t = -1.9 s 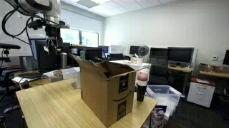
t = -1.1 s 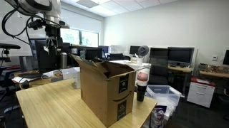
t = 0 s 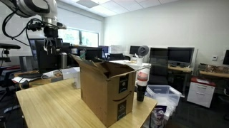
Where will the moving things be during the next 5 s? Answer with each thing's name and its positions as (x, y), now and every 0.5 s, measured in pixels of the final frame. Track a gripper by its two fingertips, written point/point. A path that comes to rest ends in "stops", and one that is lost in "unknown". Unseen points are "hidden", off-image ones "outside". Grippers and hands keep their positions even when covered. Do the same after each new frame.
gripper: (57, 55)/(50, 55) (59, 56)/(52, 55) (61, 56)/(53, 56) (62, 57)/(54, 56) (63, 57)/(54, 57) (63, 57)/(54, 56) (64, 56)/(55, 56) (65, 58)/(56, 57) (65, 58)/(56, 57) (65, 58)/(56, 58) (66, 60)/(57, 59)

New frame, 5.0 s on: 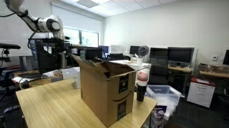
gripper: (66, 60)/(57, 59) (68, 61)/(59, 61) (71, 64)/(63, 64) (72, 66)/(64, 66) (73, 67)/(64, 67) (73, 69)/(65, 69) (73, 71)/(65, 70) (73, 71)/(65, 71) (73, 72)/(65, 72) stops

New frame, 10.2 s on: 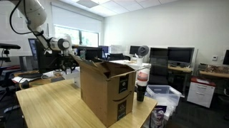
small white and brown item: hidden hidden hidden (70, 68) (72, 66) (75, 64) (77, 64) (78, 65) (79, 65) (80, 65) hidden
gripper: (71, 74)/(67, 75) (72, 74)/(67, 75) (72, 71)/(68, 72) (72, 68)/(68, 69) (74, 65)/(70, 65) (77, 63)/(72, 64) (79, 64)/(75, 65) (79, 65)/(75, 66) (80, 65)/(76, 65) (80, 65)/(76, 65) (82, 64)/(78, 64)

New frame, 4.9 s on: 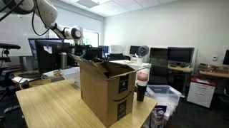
gripper: (81, 64)/(77, 65) (82, 63)/(78, 64) (76, 67)/(72, 67) (78, 66)/(74, 66) (80, 66)/(76, 67) (80, 66)/(76, 67) (79, 67)/(75, 68) (79, 67)/(75, 68) (81, 65)/(72, 66) (81, 61)/(71, 62) (76, 60)/(65, 60)

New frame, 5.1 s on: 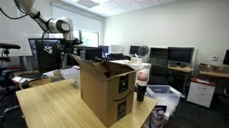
white cardboard box: (74, 76) (74, 76) (74, 76) (74, 76) (74, 76) (74, 76) (76, 76) (79, 75) (80, 75) stops
gripper: (75, 61)/(64, 61) (69, 66)/(60, 66) (64, 69)/(61, 69) (60, 70)/(59, 70) (59, 72)/(58, 72) (58, 74)/(57, 74) (64, 74)/(64, 74) (68, 72)/(68, 73) (71, 71)/(71, 71) stops

